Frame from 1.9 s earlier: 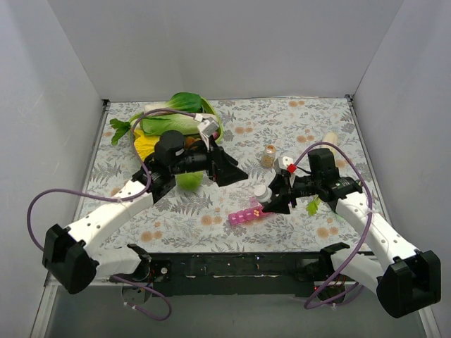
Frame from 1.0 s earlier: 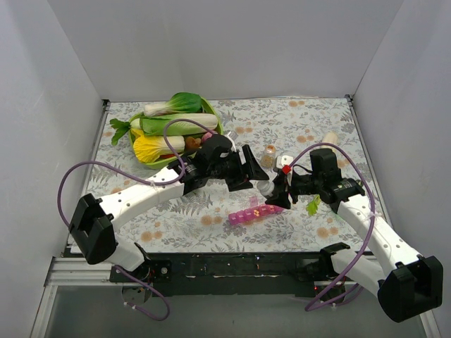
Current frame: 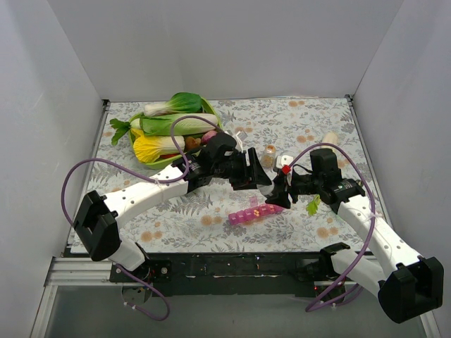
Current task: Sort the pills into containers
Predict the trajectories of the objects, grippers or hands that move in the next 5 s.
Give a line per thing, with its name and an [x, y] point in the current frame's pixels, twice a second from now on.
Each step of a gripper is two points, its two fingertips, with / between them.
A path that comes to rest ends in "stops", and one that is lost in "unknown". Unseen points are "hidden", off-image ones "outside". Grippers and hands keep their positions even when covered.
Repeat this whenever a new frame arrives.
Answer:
robot's left gripper: [259, 186]/[271, 182] [261, 188]/[267, 191] [243, 178]/[251, 198] [247, 186]/[265, 182] [251, 189]/[268, 184] [260, 187]/[268, 189] [250, 186]/[257, 212] [240, 174]/[257, 178] [250, 187]/[267, 183] [258, 189]/[266, 189] [251, 198]/[257, 213]
robot's right gripper: [265, 200]/[267, 186] [264, 203]/[265, 189] [261, 207]/[261, 193] [262, 205]/[263, 191] [263, 204]/[264, 190] [263, 205]/[264, 191] [263, 208]/[263, 194] stops

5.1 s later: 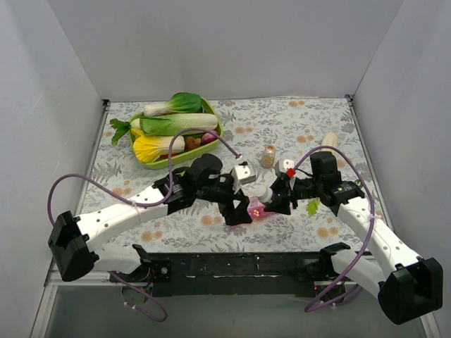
robot's left gripper: [245, 199]/[252, 219] [242, 188]/[259, 197] [254, 192]/[269, 190] [260, 192]/[265, 197] [251, 181]/[260, 204] [246, 183]/[261, 186] [254, 191]/[268, 189] [262, 192]/[267, 198] [246, 183]/[256, 205] [244, 190]/[263, 188] [253, 191]/[270, 186]

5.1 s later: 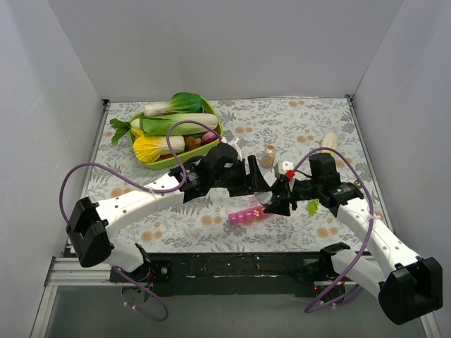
robot's left gripper: [254, 191]/[269, 188] [260, 191]/[269, 191] [262, 192]/[267, 205] [240, 180]/[255, 195] [248, 189]/[264, 185] [253, 194]/[267, 190] [260, 192]/[267, 191] [252, 185]/[266, 204] [252, 179]/[269, 194] [253, 187]/[269, 197] [261, 192]/[267, 196]

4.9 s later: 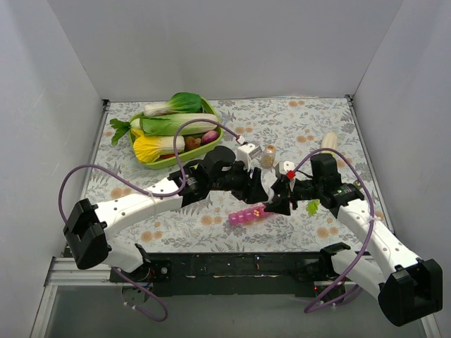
white-capped pill bottle: [268, 196] [255, 198] [242, 200] [187, 189] [151, 191] [139, 189] [139, 189] hidden hidden [139, 189] [139, 189]
robot's left gripper: [259, 191]/[267, 196] [261, 192]/[267, 197] [241, 195]/[248, 198] [174, 189]/[183, 186] [138, 190]/[146, 184] [129, 194]/[144, 180] [149, 177]/[166, 167] [212, 190]/[220, 189] [233, 193]/[238, 192] [248, 193]/[251, 192] [256, 200]/[257, 199]
robot's right gripper: [263, 208]/[264, 194] [263, 208]/[264, 193] [264, 211]/[265, 188] [270, 203]/[276, 181] [272, 199]/[279, 178] [274, 203]/[278, 181] [277, 220]/[270, 196] [279, 213]/[273, 193] [275, 216]/[270, 201] [272, 214]/[268, 203] [271, 213]/[267, 203]

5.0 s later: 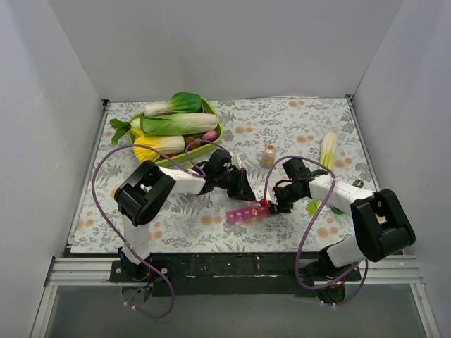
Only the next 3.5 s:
robot's left gripper: [256, 200]/[257, 200] [253, 208]/[254, 208] [251, 202]/[254, 201] [228, 193]/[243, 205] [219, 194]/[228, 218] [218, 191]/[228, 216] [217, 190]/[228, 213] [193, 151]/[216, 159]
robot's right gripper: [271, 213]/[267, 202] [269, 213]/[266, 202] [271, 218]/[267, 198] [264, 207]/[262, 198] [252, 207]/[252, 207] [250, 210]/[250, 210] [251, 204]/[251, 204] [284, 149]/[303, 129]

